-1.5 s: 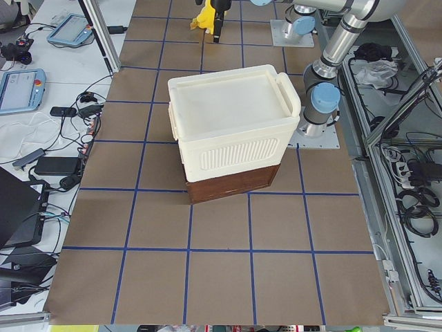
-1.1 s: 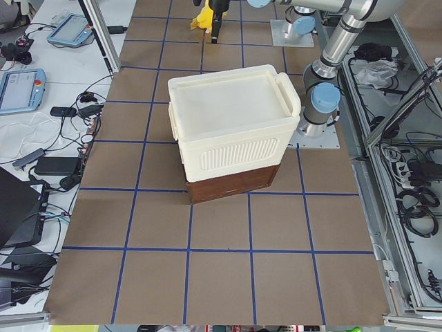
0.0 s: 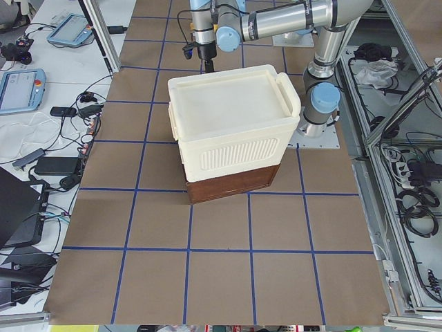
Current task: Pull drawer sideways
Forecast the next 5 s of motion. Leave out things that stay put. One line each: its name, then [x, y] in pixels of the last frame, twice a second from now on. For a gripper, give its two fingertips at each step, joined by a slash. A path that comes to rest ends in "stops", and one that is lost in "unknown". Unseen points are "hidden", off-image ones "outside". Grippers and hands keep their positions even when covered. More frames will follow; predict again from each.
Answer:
black robot gripper: [211, 80]/[212, 78] [209, 88]/[210, 86] [206, 96]/[208, 94] [205, 99]/[207, 97] [205, 103]/[207, 101] [206, 108]/[207, 105] [206, 110]/[208, 108] [207, 113]/[208, 111] stops

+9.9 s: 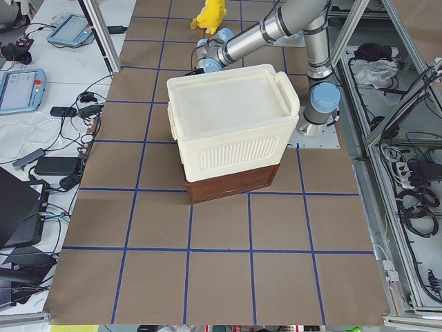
black robot gripper: [204, 103]/[206, 101] [204, 99]/[206, 97] [204, 97]/[206, 95] [204, 95]/[206, 93] [204, 92]/[206, 90] [204, 87]/[205, 85] [204, 81]/[205, 79] [204, 66]/[205, 64] [204, 51]/[205, 50] [201, 45]/[202, 44] [199, 45]/[200, 43]

